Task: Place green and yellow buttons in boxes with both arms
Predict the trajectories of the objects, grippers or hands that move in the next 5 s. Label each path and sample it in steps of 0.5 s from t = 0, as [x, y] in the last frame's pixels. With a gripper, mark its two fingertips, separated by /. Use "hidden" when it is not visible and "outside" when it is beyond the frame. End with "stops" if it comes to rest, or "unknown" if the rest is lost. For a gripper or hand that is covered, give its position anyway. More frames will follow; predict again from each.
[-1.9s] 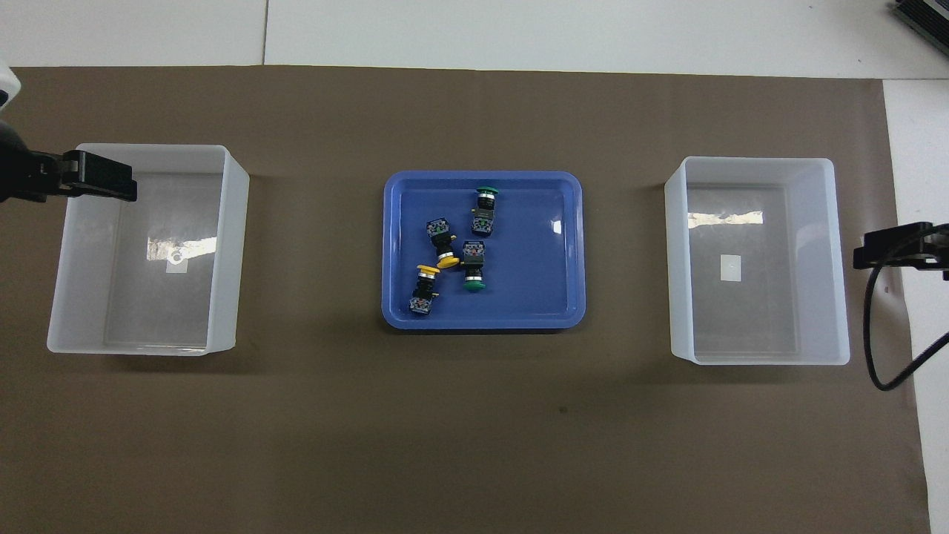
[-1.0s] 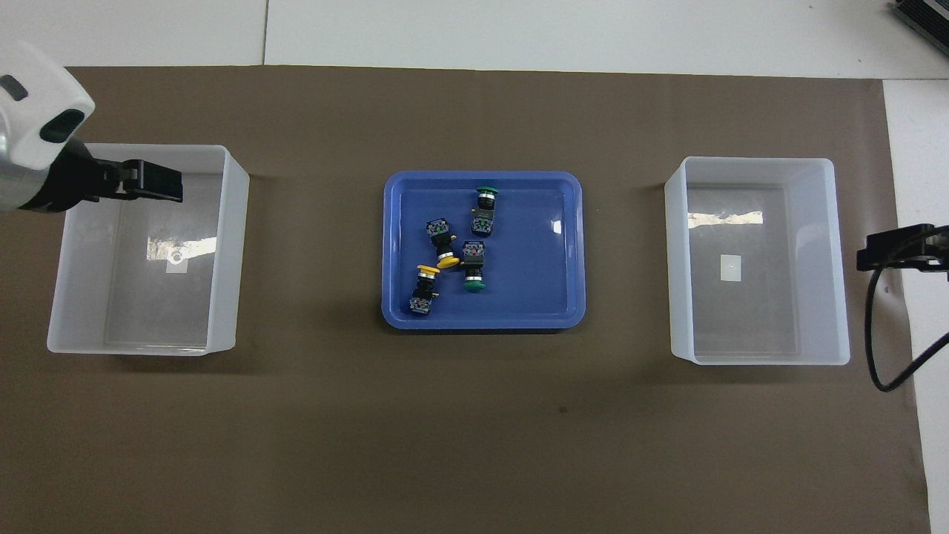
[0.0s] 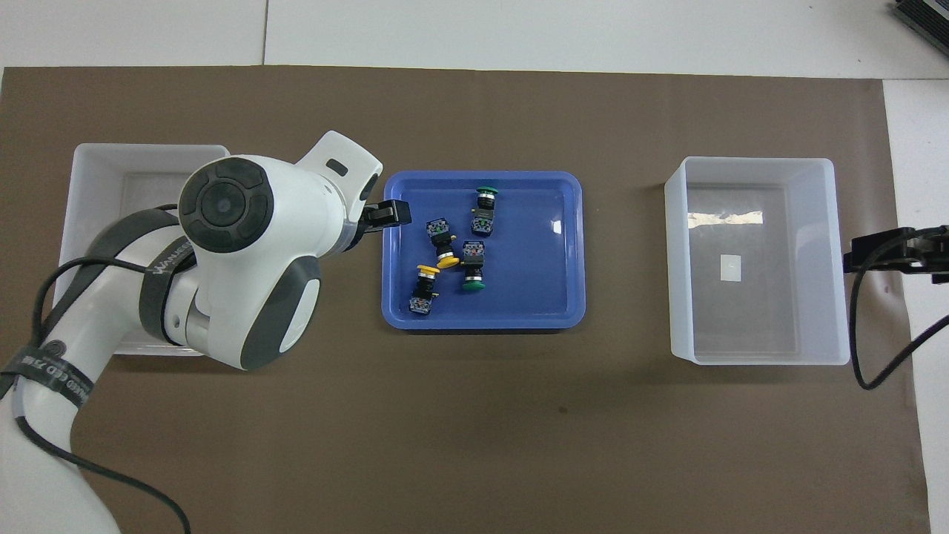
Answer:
yellow push button: [424, 291] [424, 291] hidden hidden [424, 291] [424, 291] [421, 289] [407, 268] [366, 235] [236, 205] [135, 235]
robot's left gripper: [393, 216]/[334, 228] [428, 241]/[373, 254] [442, 271]/[394, 280] [454, 284]/[410, 289] [449, 274]/[407, 276] [448, 273]/[410, 272] [434, 270]/[413, 269] [432, 260]/[410, 259] [386, 209]/[361, 211] [251, 174]/[226, 177] [157, 209]/[132, 210]
robot's right gripper: [935, 272]/[852, 263] [935, 273]/[852, 263] [935, 273]/[852, 264] [936, 273]/[852, 264] [935, 273]/[852, 264] [935, 274]/[852, 264] [935, 274]/[851, 265] [934, 272]/[850, 263] [840, 233]/[763, 227] [679, 195]/[613, 185] [572, 187]/[517, 174]

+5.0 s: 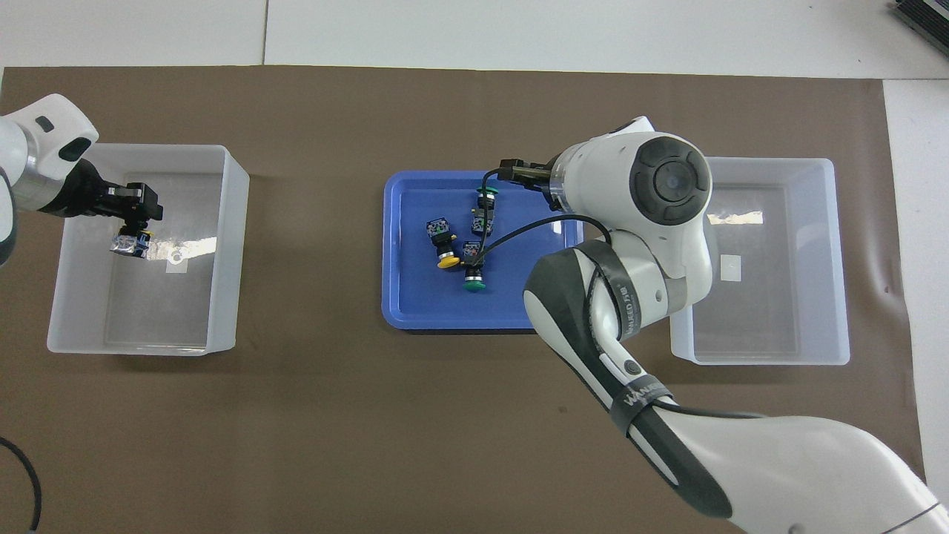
yellow push button: [132, 236] [164, 262] [176, 266] [182, 263] [182, 263] [182, 263] [182, 263] [182, 263] [182, 263] hidden [182, 263]
green push button: [483, 211] [483, 211] [483, 211] [487, 213] [506, 195] [614, 180] [739, 205] [770, 248] [754, 265] [739, 274] [734, 274]
robot's left gripper: [156, 211]/[131, 212] [185, 243]/[162, 244] [194, 248]/[173, 249] [199, 242]/[166, 242] [172, 204]/[132, 205] [237, 183]/[199, 188] [257, 175]/[221, 182] [271, 175]/[235, 182] [353, 178]/[318, 187] [416, 197]/[382, 206] [435, 216]/[401, 224]
robot's right gripper: [569, 188]/[514, 175] [515, 207]/[465, 198] [514, 209]/[466, 203] [506, 209]/[475, 205] [507, 199]/[485, 195] [625, 172]/[598, 165] [765, 198]/[737, 196] [788, 244]/[763, 244] [764, 264]/[741, 263] [765, 266]/[726, 264] [792, 242]/[737, 239]

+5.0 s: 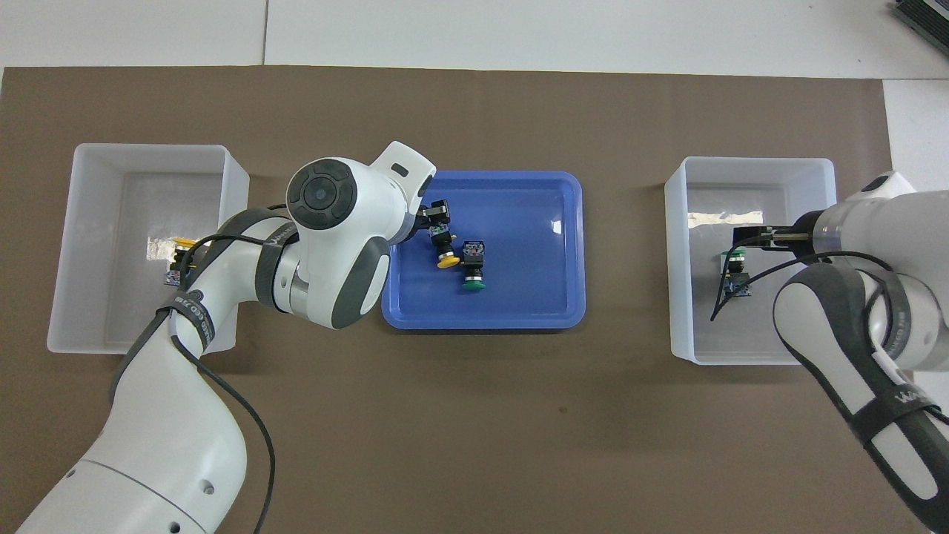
yellow push button: [442, 243] [442, 243] [442, 243] [441, 244] [437, 237] [403, 204] [293, 170] [158, 169] [93, 194] [127, 226] [138, 231]
green push button: [473, 266] [473, 266] [473, 266] [473, 266] [473, 266] [473, 266] [473, 266] [473, 266] [473, 266] [486, 263] [591, 232]
robot's left gripper: [436, 217]/[402, 224] [449, 225]/[415, 232] [453, 233]/[420, 239] [456, 239]/[426, 244] [451, 235]/[428, 239] [434, 206]/[410, 212] [317, 157]/[291, 166] [175, 165]/[148, 170] [110, 191]/[83, 192] [144, 227]/[120, 228] [153, 234]/[129, 234]
robot's right gripper: [793, 240]/[738, 237] [828, 225]/[764, 221] [836, 221]/[770, 218] [839, 223]/[769, 222] [835, 228]/[761, 228] [736, 228]/[668, 234] [594, 229]/[535, 228] [509, 244]/[455, 245] [502, 244]/[455, 252] [486, 251]/[465, 254] [524, 220]/[501, 219]

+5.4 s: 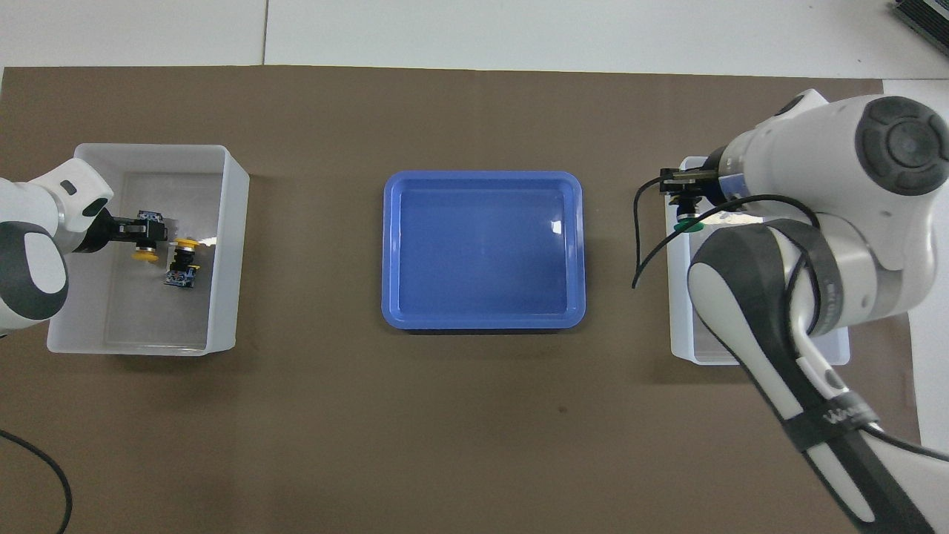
green push button: [685, 205] [757, 238] [761, 247] [769, 237] stops
robot's left gripper: [160, 232]/[127, 231] [140, 212]/[101, 211] [117, 197]/[69, 193] [136, 211]/[81, 205] [160, 245]/[108, 242] [134, 244]/[59, 244] [120, 251]/[40, 253] [126, 270]/[49, 274] [122, 265]/[44, 269] [101, 242]/[19, 245] [107, 242]/[26, 242]
robot's right gripper: [701, 187]/[674, 187] [779, 227]/[756, 231] [766, 241]/[742, 245] [774, 225]/[720, 228] [787, 207]/[725, 201] [861, 219]/[784, 211] [930, 252]/[844, 242] outside/[866, 252] stops

